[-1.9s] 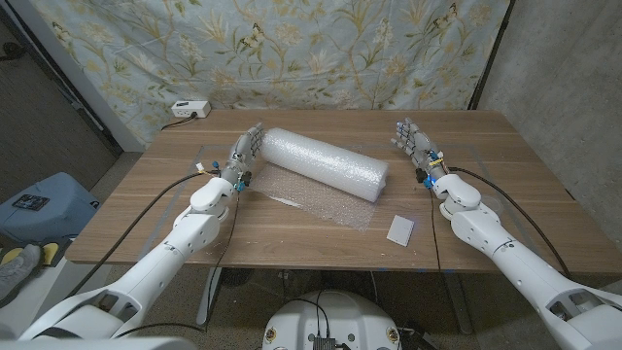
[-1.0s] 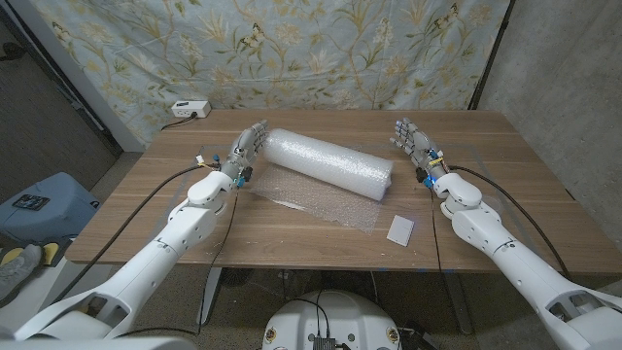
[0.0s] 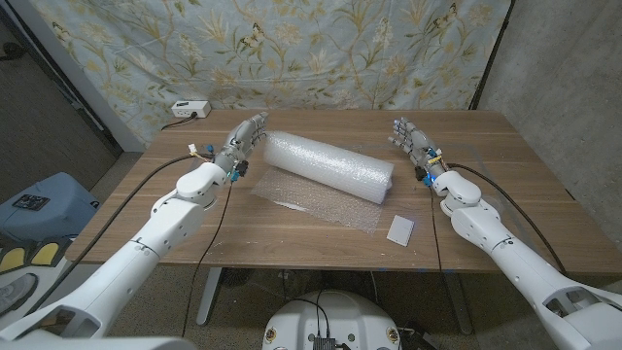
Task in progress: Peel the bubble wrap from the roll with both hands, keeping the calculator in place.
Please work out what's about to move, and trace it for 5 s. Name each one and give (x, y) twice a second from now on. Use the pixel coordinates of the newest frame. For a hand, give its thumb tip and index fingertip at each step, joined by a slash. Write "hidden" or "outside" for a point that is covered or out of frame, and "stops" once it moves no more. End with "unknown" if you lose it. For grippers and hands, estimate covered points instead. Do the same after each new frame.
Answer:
left robot hand: (265, 113)/(266, 119) (279, 104)/(278, 111) (285, 100)/(286, 105) (278, 101)/(280, 105) (284, 94)/(287, 99) (294, 89)/(300, 96) (296, 91)/(305, 98) (307, 98)/(316, 108) (318, 107)/(325, 120) (319, 113)/(324, 125) (318, 119)/(322, 130)
right robot hand: (402, 118)/(395, 121) (409, 117)/(400, 120) (412, 118)/(404, 120) (413, 117)/(405, 120) (413, 117)/(405, 120) (418, 117)/(409, 120) (420, 116)/(411, 120) (422, 115)/(413, 117) (424, 114)/(416, 116) stops

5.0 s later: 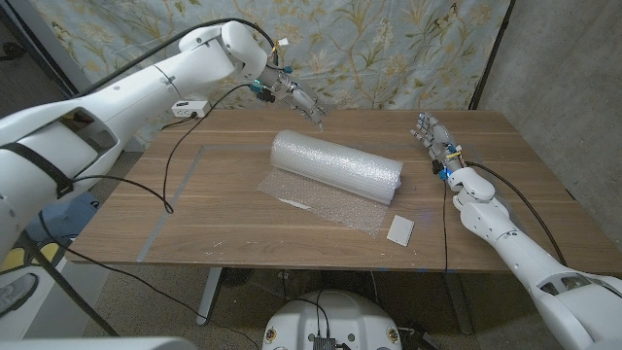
clear plastic cup: (489, 216) (489, 216) (491, 217) (493, 217) (495, 218) (499, 218) (503, 219) stops
left robot hand: (318, 119)/(322, 130) (320, 129)/(328, 116) (323, 134)/(332, 115) (326, 140)/(336, 119) (331, 147)/(340, 126) (334, 152)/(344, 132) (336, 155)/(348, 135) (335, 157)/(350, 137) (335, 159)/(350, 139) (337, 161)/(350, 142) (338, 166)/(349, 147)
right robot hand: (426, 112)/(420, 115) (428, 112)/(422, 116) (430, 114)/(425, 118) (433, 116)/(427, 120) (436, 118)/(430, 122) (440, 120)/(434, 124) (444, 122)/(439, 126) (447, 124)/(443, 129) stops

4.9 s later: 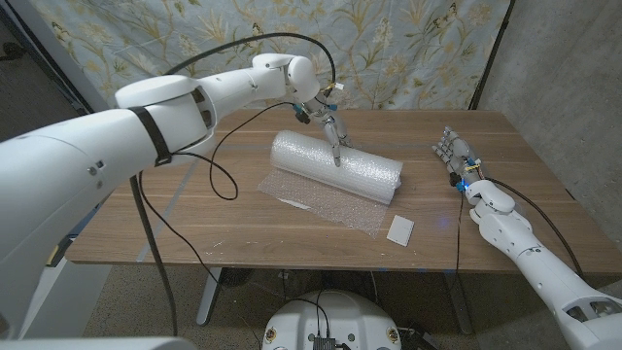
bubble wrap roll: (333, 174) (333, 174) (331, 175) (328, 175) (325, 175) (325, 177) (326, 177) (329, 173) (332, 170) (337, 162) (343, 152)
left robot hand: (338, 165)/(350, 147) (337, 168)/(348, 149) (333, 170)/(345, 152) (328, 173)/(341, 154) (325, 176)/(338, 156) (325, 176)/(340, 156) (327, 174)/(340, 154) (329, 170)/(341, 149) (332, 165)/(341, 145) (335, 157)/(342, 137) (339, 149)/(342, 128)

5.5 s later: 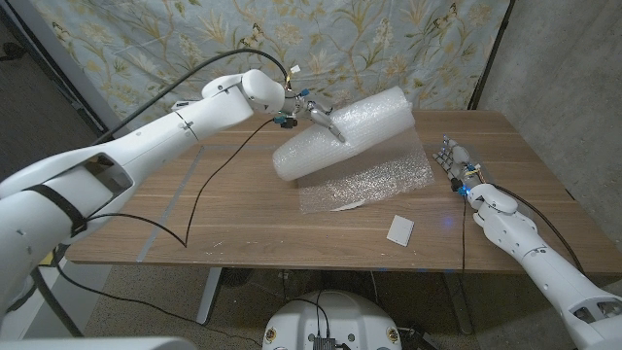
bubble wrap roll: (349, 143) (354, 135) (359, 127) (363, 121) (365, 120) (366, 119) (366, 119) (362, 121) (358, 123) stops
left robot hand: (343, 140)/(343, 120) (345, 133)/(343, 114) (347, 125)/(343, 108) (348, 120)/(343, 105) (349, 119)/(343, 106) (349, 119)/(344, 109) (349, 118)/(344, 111) (347, 118)/(342, 115) (341, 120)/(340, 120) (335, 120)/(338, 121) (334, 120)/(337, 123)
right robot hand: (445, 136)/(443, 142) (444, 137)/(442, 143) (444, 138)/(442, 143) (443, 139)/(441, 144) (443, 140)/(441, 145) (442, 141)/(440, 145) (443, 137)/(441, 142) (444, 129)/(442, 135) (443, 127)/(441, 132) (442, 125)/(441, 131) (444, 118)/(442, 124)

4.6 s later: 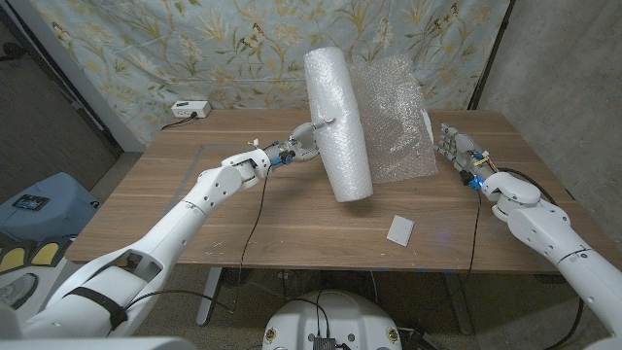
bubble wrap roll: (356, 123) (356, 126) (356, 130) (359, 134) (363, 139) (365, 142) (365, 143) (365, 143) (366, 142) (368, 139) (369, 136)
left robot hand: (334, 120)/(337, 122) (334, 120)/(337, 124) (333, 122)/(337, 126) (334, 125)/(339, 131) (337, 128)/(343, 135) (341, 130)/(346, 138) (343, 130)/(348, 139) (345, 130)/(350, 139) (347, 129)/(351, 138) (348, 126)/(352, 135) (350, 123)/(354, 132)
right robot hand: (442, 124)/(441, 130) (445, 116)/(443, 123) (445, 110)/(442, 118) (439, 108)/(437, 116) (435, 106)/(433, 116) (431, 107)/(429, 118) (428, 109)/(426, 119) (427, 111)/(425, 122) (429, 114)/(427, 126) (431, 116)/(427, 128) (432, 117)/(428, 131)

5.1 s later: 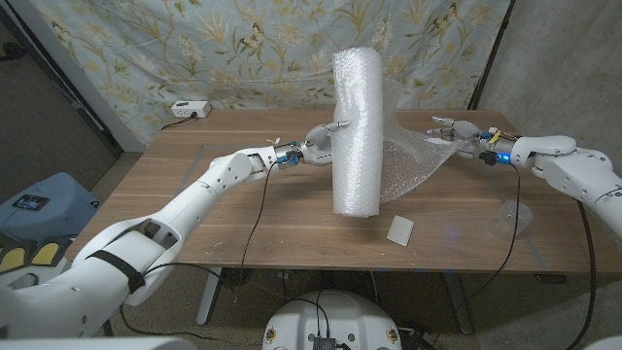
bubble wrap roll: (369, 135) (371, 128) (373, 121) (372, 122) (369, 127) (372, 127) (373, 126) (371, 126) stops
right robot hand: (432, 118)/(428, 131) (432, 116)/(425, 130) (432, 115)/(423, 128) (432, 114)/(421, 128) (430, 113)/(420, 129) (424, 115)/(414, 129) (417, 127)/(411, 131) (415, 130)/(408, 134) (415, 131)/(407, 134) (419, 128)/(412, 133) (425, 127)/(416, 131)

